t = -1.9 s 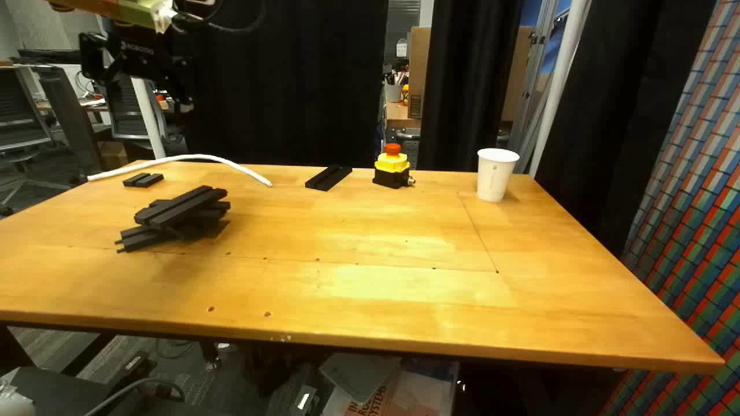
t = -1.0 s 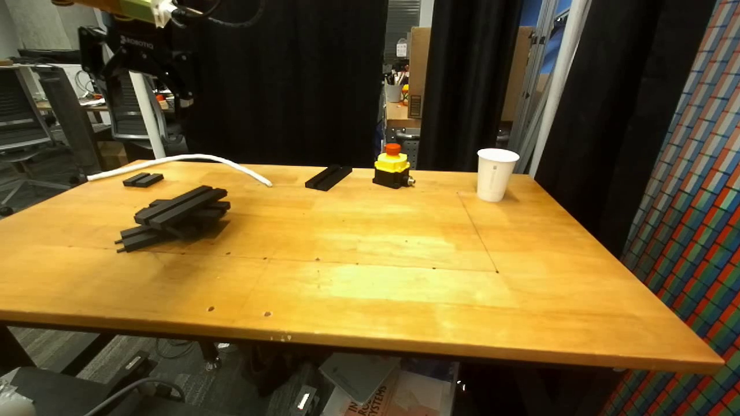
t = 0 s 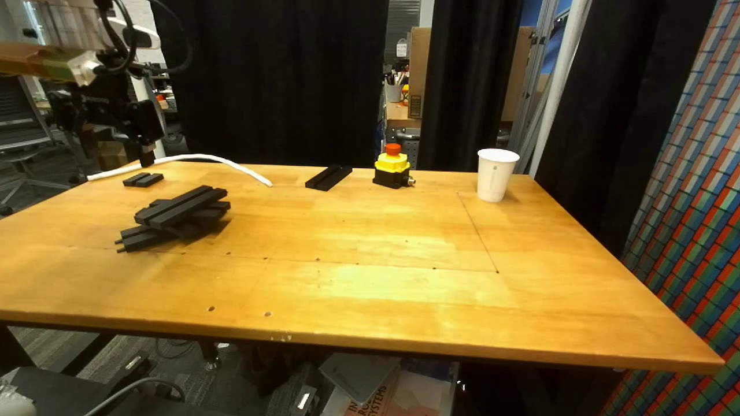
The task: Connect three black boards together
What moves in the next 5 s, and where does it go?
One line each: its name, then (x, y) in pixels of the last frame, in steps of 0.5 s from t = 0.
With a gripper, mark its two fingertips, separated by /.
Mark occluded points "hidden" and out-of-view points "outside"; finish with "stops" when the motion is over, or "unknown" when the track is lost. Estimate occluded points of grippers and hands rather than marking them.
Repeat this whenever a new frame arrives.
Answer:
black grooved board: (182, 205) (182, 205) (182, 205) (182, 205) (182, 205) (188, 202) (203, 197) (218, 192) (264, 177) (318, 174) (366, 192)
gripper: (149, 165)/(99, 159) (175, 179)/(131, 179) (188, 184)/(147, 182) (197, 195)/(158, 192) (204, 201)/(167, 197) (207, 207)/(169, 202) (205, 207)/(178, 203) (223, 202)/(196, 198) (292, 171)/(260, 172) (337, 167)/(302, 175) (378, 186)/(349, 198)

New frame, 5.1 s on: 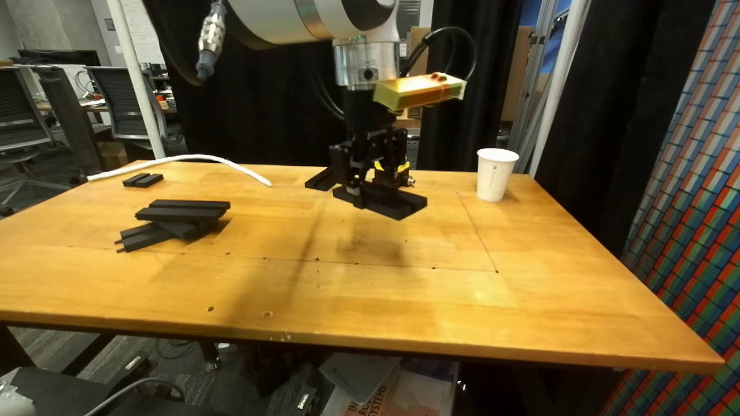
black grooved board: (379, 199) (430, 232) (443, 245) (470, 241) (488, 242) stops
gripper: (391, 194)/(365, 208) (434, 225)/(427, 245) (437, 241)/(442, 264) (463, 232)/(472, 255) (481, 234)/(492, 257) (483, 226)/(497, 257) (470, 183)/(476, 209) (377, 160)/(357, 177) (270, 162)/(232, 176) (211, 167)/(165, 181) (164, 169)/(117, 186)

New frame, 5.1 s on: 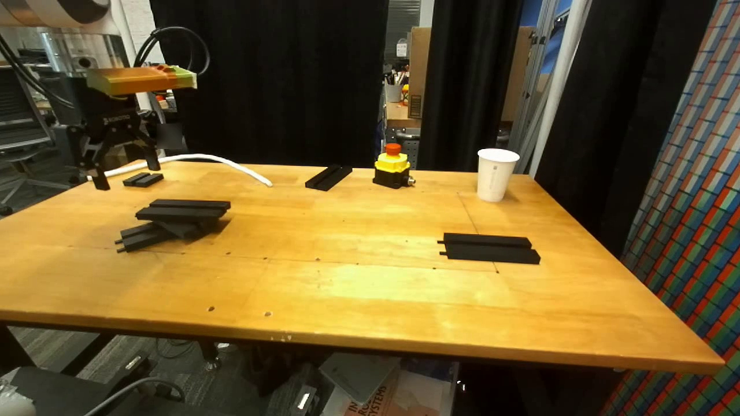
black grooved board: (184, 210) (184, 210) (184, 210) (184, 210) (185, 210) (187, 209) (202, 209) (252, 212) (302, 215) (338, 221) (359, 233)
gripper: (155, 170)/(109, 188) (153, 183)/(115, 205) (168, 192)/(138, 214) (185, 194)/(160, 215) (197, 200)/(174, 220) (199, 201)/(183, 216) (211, 201)/(195, 216) (254, 192)/(237, 207) (316, 203)/(302, 220) (355, 217)/(344, 235) (375, 236)/(367, 255)

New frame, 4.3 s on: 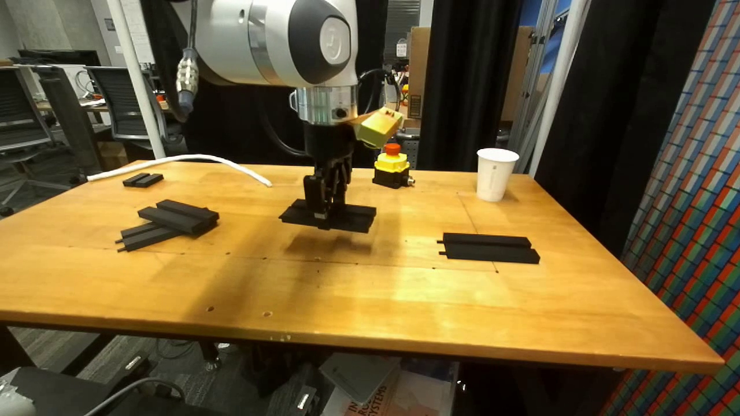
black grooved board: (489, 247) (489, 247) (489, 247) (489, 247) (489, 247) (494, 248) (500, 249) (503, 250) (505, 250) stops
black grooved board: (328, 216) (349, 227) (370, 239) (387, 245) (396, 241) (405, 241) (412, 241) (415, 240) stops
gripper: (340, 211)/(327, 229) (368, 227)/(358, 245) (382, 241)/(375, 260) (396, 237)/(394, 256) (404, 235)/(403, 252) (409, 235)/(408, 252) (417, 237)/(416, 254) (418, 236)/(417, 253) stops

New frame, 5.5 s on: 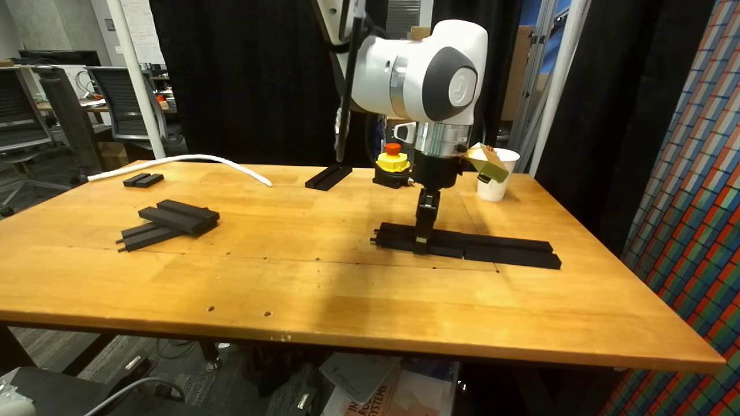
gripper: (424, 236)/(422, 253) (424, 236)/(422, 253) (424, 236)/(423, 254) (424, 237)/(424, 256) (425, 237)/(425, 256) (427, 238)/(426, 258) (436, 240)/(433, 267) (441, 235)/(436, 260) (400, 200)/(389, 222) (305, 180)/(273, 195) (229, 177)/(179, 190)

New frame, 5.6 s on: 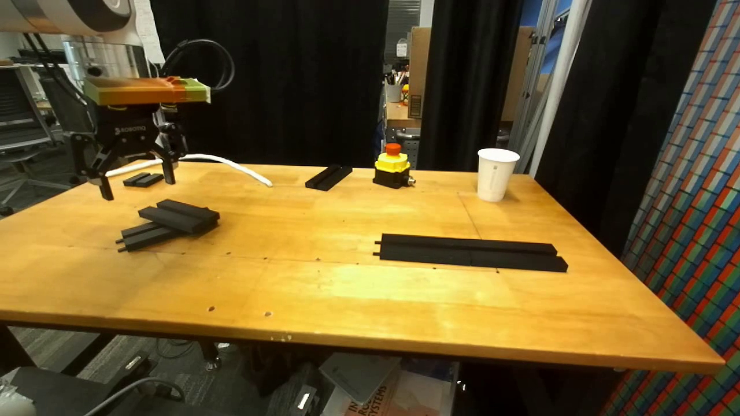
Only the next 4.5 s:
black grooved board: (179, 216) (179, 216) (179, 216) (179, 216) (179, 216) (179, 216) (185, 212) (205, 203) (232, 195) (265, 196)
gripper: (171, 183)/(115, 198) (166, 193)/(115, 209) (177, 203)/(130, 218) (194, 203)/(151, 218) (204, 205)/(162, 220) (208, 207)/(167, 222) (207, 209)/(174, 221) (211, 206)/(182, 217) (251, 192)/(222, 203) (289, 197)/(263, 210)

